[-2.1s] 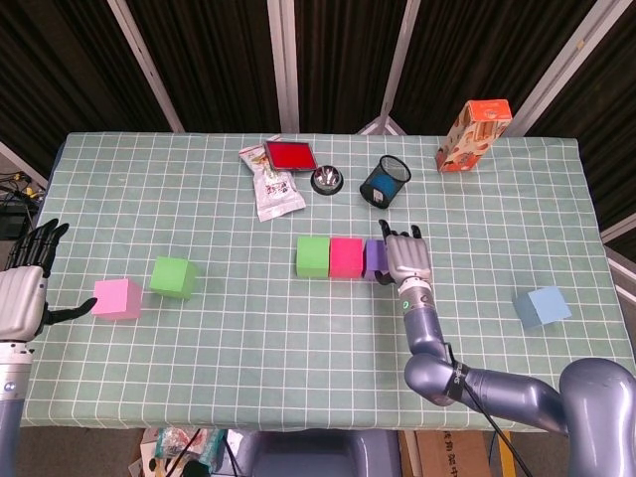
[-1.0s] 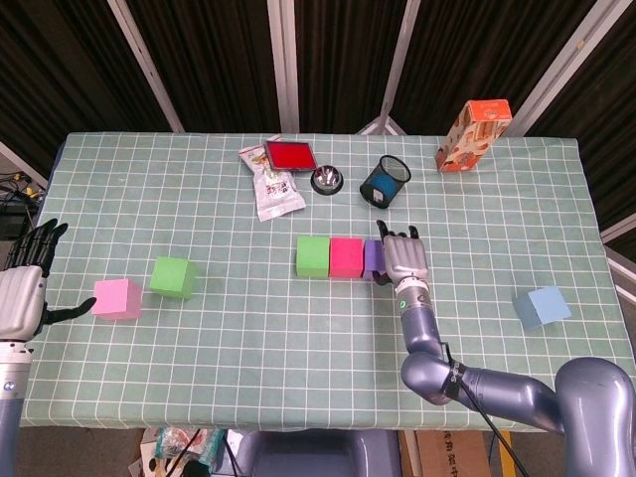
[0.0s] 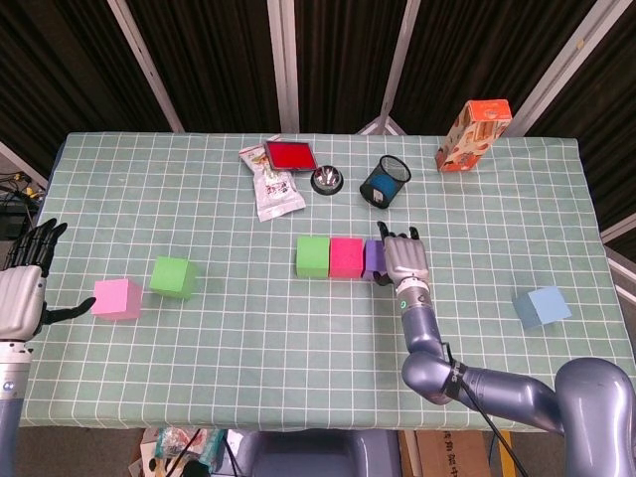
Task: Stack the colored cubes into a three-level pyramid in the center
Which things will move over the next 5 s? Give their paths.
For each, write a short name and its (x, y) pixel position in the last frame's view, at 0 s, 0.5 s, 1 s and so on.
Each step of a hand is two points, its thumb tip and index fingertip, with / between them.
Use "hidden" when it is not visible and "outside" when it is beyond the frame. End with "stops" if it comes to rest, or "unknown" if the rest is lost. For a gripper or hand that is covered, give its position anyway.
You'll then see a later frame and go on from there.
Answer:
right robot hand: (374, 272)/(379, 222) (372, 271)/(376, 221) (372, 271)/(376, 221) (373, 274)/(376, 222) (377, 276)/(381, 224) (386, 281)/(391, 229) (395, 297)/(399, 244) (396, 301)/(401, 249) (403, 302)/(409, 251) (402, 305)/(407, 255) (393, 305)/(399, 255)

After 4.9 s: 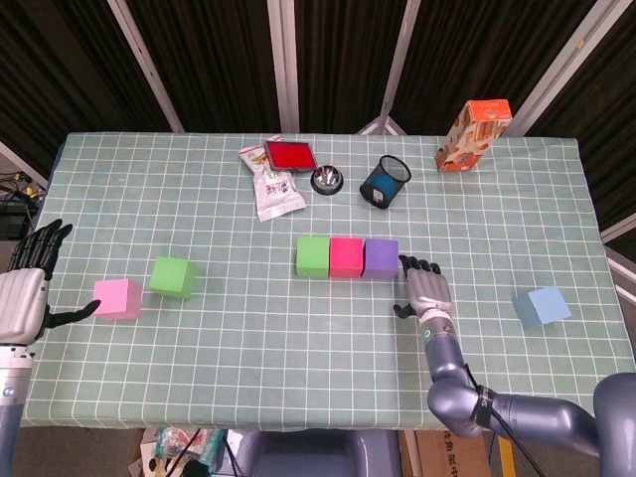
right robot hand: (395, 305)/(399, 255) (389, 306)/(396, 255) (395, 304)/(401, 253) (406, 301)/(412, 249) (442, 294)/(450, 238) (491, 309)/(505, 250) (501, 315)/(519, 260) (516, 315)/(540, 265) (530, 315)/(559, 269) (536, 313)/(568, 270) (531, 313)/(562, 270)

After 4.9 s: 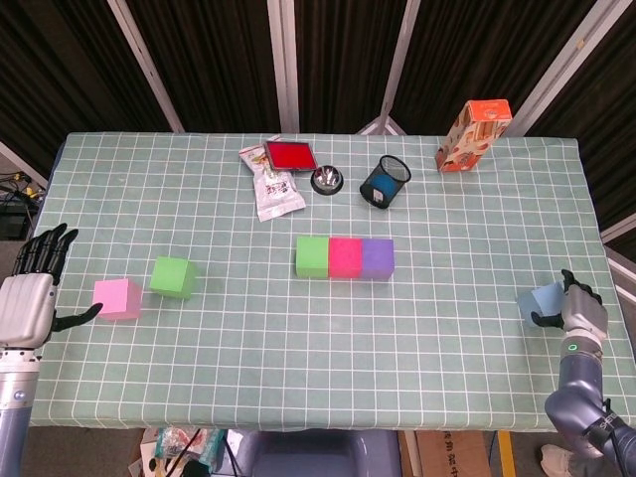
light blue cube: (546, 305) (538, 305) (501, 288) (451, 258) (415, 252) (402, 252) (417, 266) (459, 256) (464, 268) stops
right robot hand: (532, 313)/(562, 270) (528, 311)/(558, 268) (494, 298)/(512, 245) (449, 275)/(440, 215) (415, 268)/(398, 209) (404, 268)/(384, 209) (420, 284)/(398, 226) (459, 272)/(438, 217) (464, 283)/(442, 233) (474, 283)/(452, 234) (479, 284)/(463, 232)

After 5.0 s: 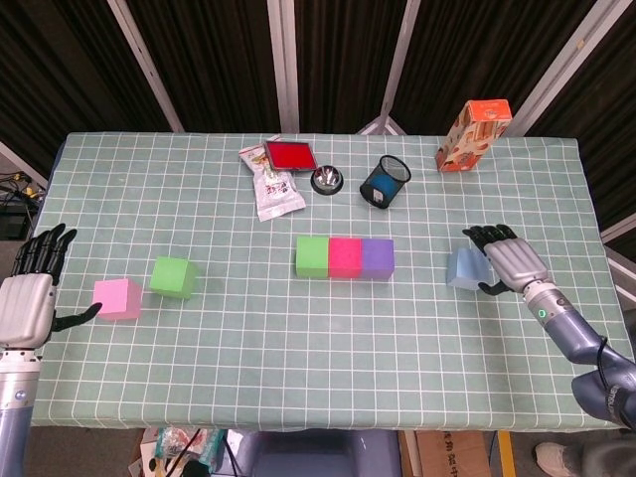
light blue cube: (469, 269) (469, 269) (469, 269) (469, 269) (467, 269) (452, 261) (423, 247) (395, 245) (377, 243) (369, 243) (364, 244)
right robot hand: (479, 284)/(463, 232) (468, 280)/(469, 223) (467, 284)/(474, 231) (465, 285)/(473, 233) (461, 282)/(470, 230) (448, 273)/(451, 217) (422, 261)/(418, 201) (391, 258)/(390, 198) (370, 255)/(375, 196) (362, 254)/(369, 196) (357, 255)/(363, 198)

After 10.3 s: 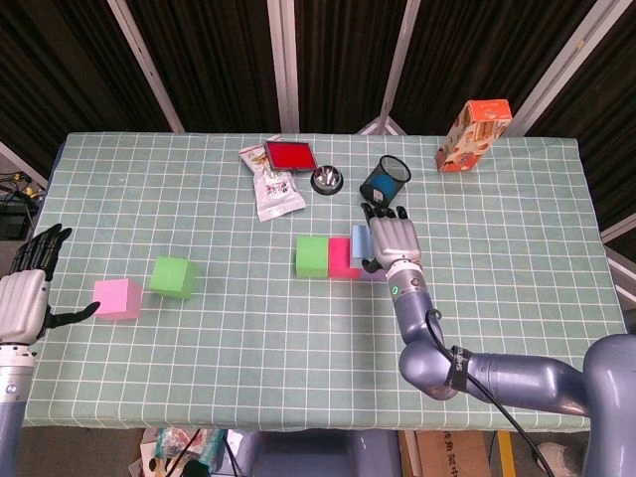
left robot hand: (98, 303)/(71, 229) (98, 304)/(71, 229) (99, 305)/(72, 231) (103, 307)/(78, 233) (112, 295)/(99, 221) (124, 290)/(130, 220) (138, 292)/(156, 227) (153, 293)/(175, 232) (163, 295)/(187, 236) (166, 296)/(191, 237) (171, 293)/(194, 236)
right robot hand: (363, 260)/(362, 204) (365, 260)/(363, 199) (420, 256)/(429, 191) (505, 274)/(529, 212) (541, 288)/(572, 227) (544, 285)/(579, 223) (543, 283)/(580, 222) (542, 283)/(579, 222) (540, 284)/(577, 223) stops

